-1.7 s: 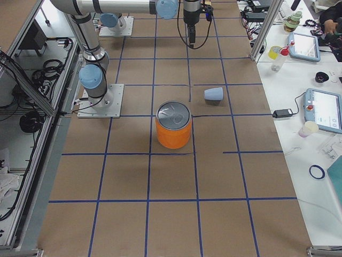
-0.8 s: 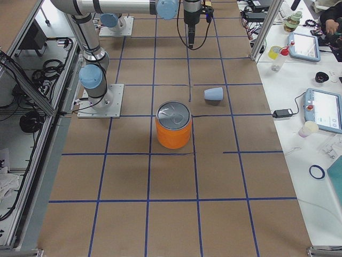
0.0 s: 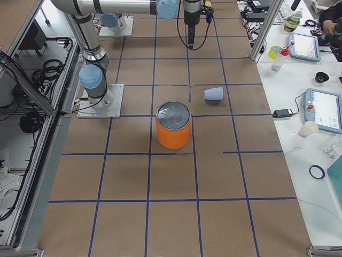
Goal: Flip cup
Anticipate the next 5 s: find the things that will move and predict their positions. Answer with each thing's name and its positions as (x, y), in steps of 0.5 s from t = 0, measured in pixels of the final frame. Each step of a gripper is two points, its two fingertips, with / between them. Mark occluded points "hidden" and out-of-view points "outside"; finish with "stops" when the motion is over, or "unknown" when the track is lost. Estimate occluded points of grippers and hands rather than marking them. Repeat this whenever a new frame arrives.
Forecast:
light blue cup: (214, 94) (214, 94) (214, 94) (214, 94) (214, 94) (214, 87) (213, 75) (213, 63) (207, 52) (203, 45) (201, 44)
robot's right gripper: (192, 39)/(191, 49) (197, 57)/(196, 66) (207, 76)/(206, 86) (211, 85)/(210, 95) (213, 90)/(212, 100) (216, 92)/(215, 101) (219, 80)/(220, 89) (213, 59)/(219, 65) (204, 49)/(213, 51) (197, 44)/(206, 45) (194, 44)/(203, 44)

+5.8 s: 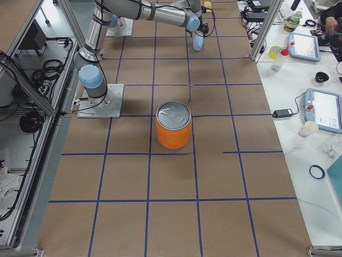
robot's left gripper: outside outside outside outside (193, 9)/(193, 11) (198, 21)/(198, 21) (200, 28)/(200, 28) (200, 34)/(201, 33) (199, 38)/(200, 35) stops
robot's right gripper: (193, 37)/(204, 38) (192, 41)/(201, 45) (193, 52)/(198, 59) (189, 51)/(191, 60) (185, 37)/(186, 47) (185, 31)/(185, 41) (185, 32)/(184, 42) (186, 34)/(185, 44) (186, 35)/(186, 45) (186, 36)/(185, 46) (185, 37)/(184, 47)

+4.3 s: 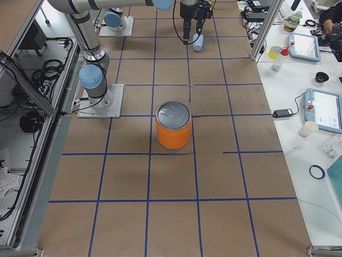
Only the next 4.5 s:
light blue cup: (198, 42) (199, 40) (199, 37) (201, 28) (202, 21) stops
robot's left gripper: (198, 38)/(200, 35) (199, 39)/(200, 38) (202, 34)/(203, 34) (203, 28)/(203, 28) (203, 21)/(203, 21) (203, 20)/(203, 21) (204, 17)/(203, 20) (201, 5)/(201, 11) outside/(195, 0) outside
robot's right gripper: (186, 35)/(185, 45) (185, 37)/(184, 47) (185, 37)/(184, 46) (183, 34)/(182, 44) (181, 30)/(181, 40) stops

